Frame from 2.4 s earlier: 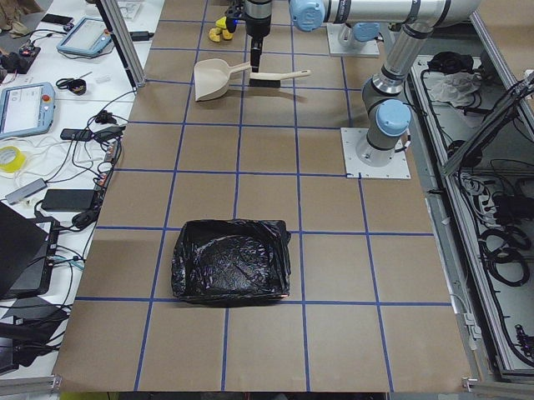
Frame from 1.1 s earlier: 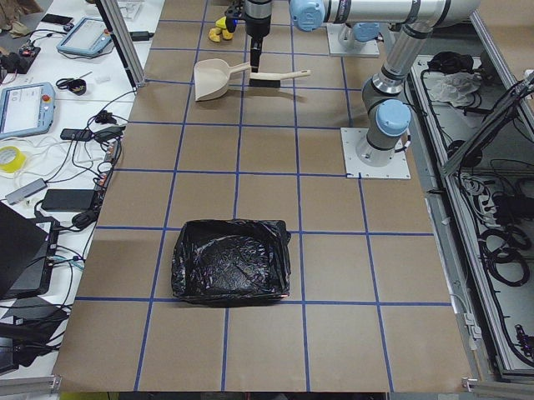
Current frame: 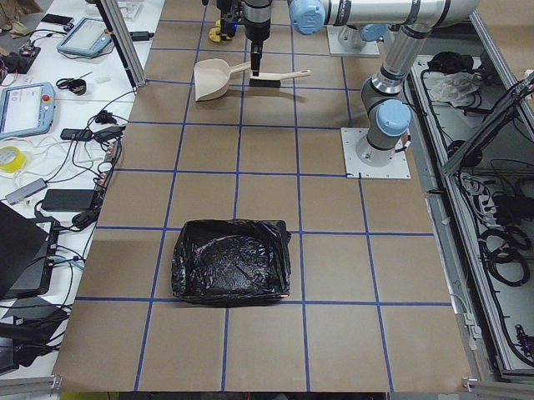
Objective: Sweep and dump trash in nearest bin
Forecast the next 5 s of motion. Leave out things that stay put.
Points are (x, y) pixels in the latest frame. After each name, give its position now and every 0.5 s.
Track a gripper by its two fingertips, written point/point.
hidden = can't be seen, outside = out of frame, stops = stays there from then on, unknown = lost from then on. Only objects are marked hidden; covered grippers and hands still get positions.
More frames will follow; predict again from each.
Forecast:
beige dustpan: (215, 78) (215, 78) (215, 78) (215, 78) (215, 78) (215, 78) (210, 67) (201, 42) (200, 13) (211, 6) (221, 2)
robot's left gripper: (256, 77)/(258, 59) (259, 78)/(261, 61) (265, 82)/(267, 64) (273, 79)/(276, 61) (281, 74)/(283, 58) (287, 74)/(288, 58) (294, 77)/(294, 62) (298, 76)/(298, 62) (298, 76)/(297, 63) (299, 79)/(300, 66) (304, 82)/(304, 71)
robot's right gripper: (225, 41)/(226, 30) (235, 63)/(234, 52) (246, 75)/(243, 64) (248, 76)/(245, 66) (248, 76)/(245, 66) (247, 75)/(245, 69) (244, 72)/(243, 68) (233, 41)/(232, 36) (234, 2)/outside outside outside

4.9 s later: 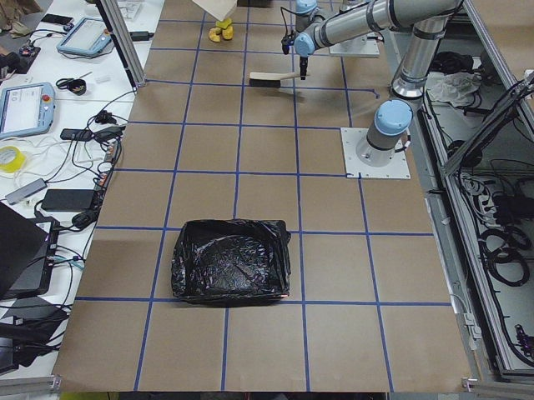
beige dustpan: (219, 2) (227, 2) (232, 3) (230, 5) (229, 8) (229, 10) (229, 11) (229, 13) (229, 15) stops
beige hand brush with black bristles: (274, 78) (273, 78) (267, 74) (248, 62) (230, 50) (223, 46) (218, 42) (214, 39) (217, 37) (221, 35) (224, 31)
robot's left gripper: (303, 81)/(303, 69) (304, 81)/(305, 73) (302, 78)/(302, 74) (285, 63)/(285, 58) (265, 50)/(264, 46) (245, 46)/(245, 41) (240, 42)/(239, 38) (242, 40)/(242, 36) (247, 39)/(246, 35) (250, 35)/(250, 31) (251, 26)/(250, 22)

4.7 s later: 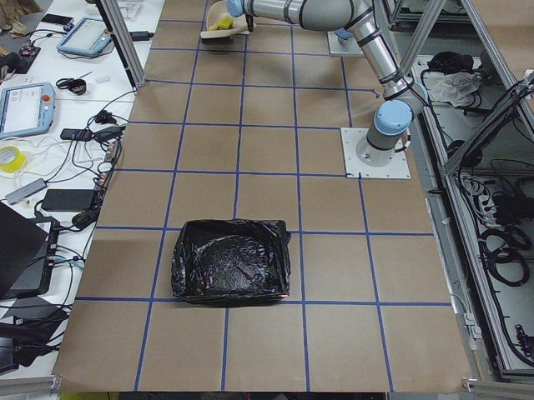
beige hand brush with black bristles: (224, 34) (224, 28) (222, 26) (219, 26) (217, 27) (214, 30) (211, 34) (210, 33) (208, 31) (205, 33) (232, 51)
yellow sponge: (225, 22) (227, 17) (228, 16) (229, 16) (230, 17) hidden hidden hidden hidden (231, 12) hidden
yellow-orange food piece: (214, 31) (216, 31) (216, 32) (216, 32) (216, 32) (216, 31) (216, 30) (217, 26) (219, 22) (219, 16) hidden
yellow-orange food piece: (231, 28) (234, 26) (235, 25) (236, 24) (236, 24) hidden hidden hidden hidden (241, 16) hidden
robot's left gripper: (251, 32)/(250, 28) (252, 23)/(251, 18) (254, 15)/(253, 10) (254, 16)/(253, 11) (243, 32)/(243, 28) (237, 39)/(237, 35) (238, 39)/(237, 34) (246, 27)/(245, 23) (243, 24)/(243, 19) (236, 36)/(236, 32) (262, 51)/(262, 47)

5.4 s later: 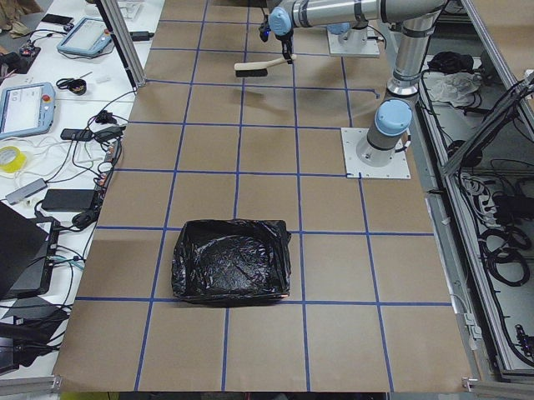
beige hand brush with black bristles: (259, 67) (262, 69) (266, 72) (270, 74) (272, 76) (274, 79) stops
robot's left gripper: (290, 65)/(290, 61) (302, 72)/(302, 68) (303, 74)/(303, 70) (301, 77)/(302, 72) (303, 80)/(304, 76) (303, 82)/(304, 78) (301, 82)/(302, 73) (281, 62)/(284, 48) (250, 60)/(251, 46) (236, 78)/(236, 62) (237, 83)/(238, 67)

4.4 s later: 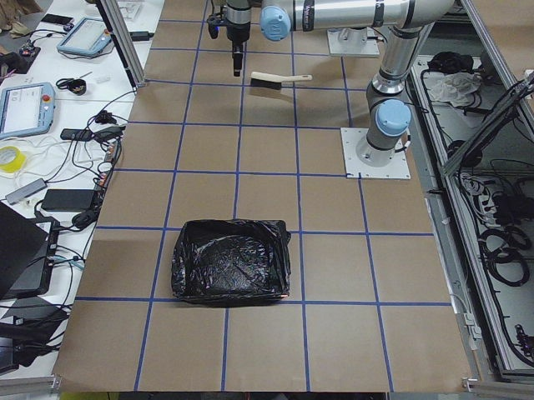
beige dustpan: hidden hidden (210, 0) (201, 6) (187, 19) (193, 47) (201, 65) (209, 79) (211, 79) stops
robot's left gripper: (237, 77)/(237, 61) (237, 83)/(238, 67) (241, 81)/(242, 64) (244, 80)/(245, 63) (246, 81)/(247, 65) (246, 81)/(247, 65) (246, 81)/(247, 64) (246, 81)/(247, 64) (245, 80)/(247, 63) (245, 80)/(247, 62) (247, 76)/(251, 59)
robot's right gripper: outside outside outside outside (219, 9)/(216, 5) (225, 41)/(224, 37) (233, 69)/(233, 64) (241, 74)/(241, 69) stops

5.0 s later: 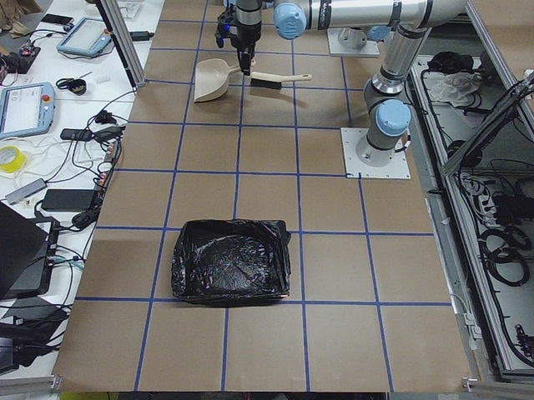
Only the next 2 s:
robot's right gripper: (245, 74)/(245, 69) (243, 74)/(243, 63) (237, 61)/(237, 49) (233, 32)/(233, 21) (243, 7)/outside

